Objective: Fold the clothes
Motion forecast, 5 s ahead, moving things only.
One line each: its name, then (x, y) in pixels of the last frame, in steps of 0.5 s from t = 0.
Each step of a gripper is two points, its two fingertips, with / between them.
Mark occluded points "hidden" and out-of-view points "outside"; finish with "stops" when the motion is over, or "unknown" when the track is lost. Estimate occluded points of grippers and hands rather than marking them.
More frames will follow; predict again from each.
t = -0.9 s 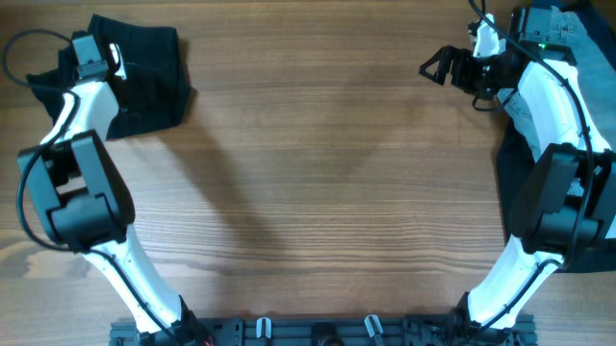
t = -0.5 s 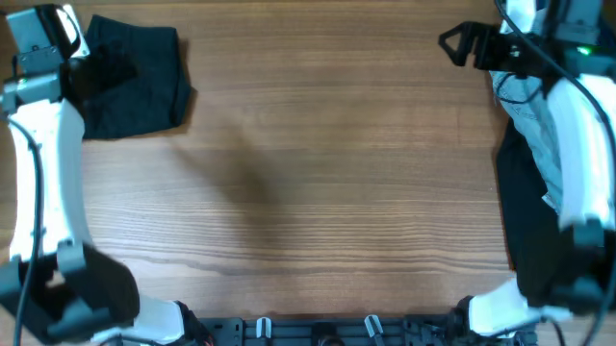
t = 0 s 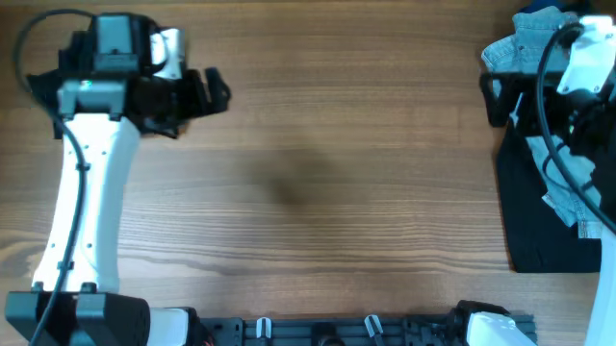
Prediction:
robot's left gripper: (177, 103)/(226, 93) (199, 84)/(250, 77) (199, 84)/(250, 78) (199, 84)/(249, 77) (199, 84)/(249, 77) (199, 84)/(249, 77) (199, 84)/(249, 77) (200, 105)/(250, 108) (174, 168)/(220, 169) (166, 182)/(211, 179) (155, 186)/(201, 179)
robot's right gripper: (483, 77)/(544, 75) (500, 81)/(570, 77) (497, 89)/(566, 86) (452, 148)/(513, 136) (428, 179)/(479, 170) stops

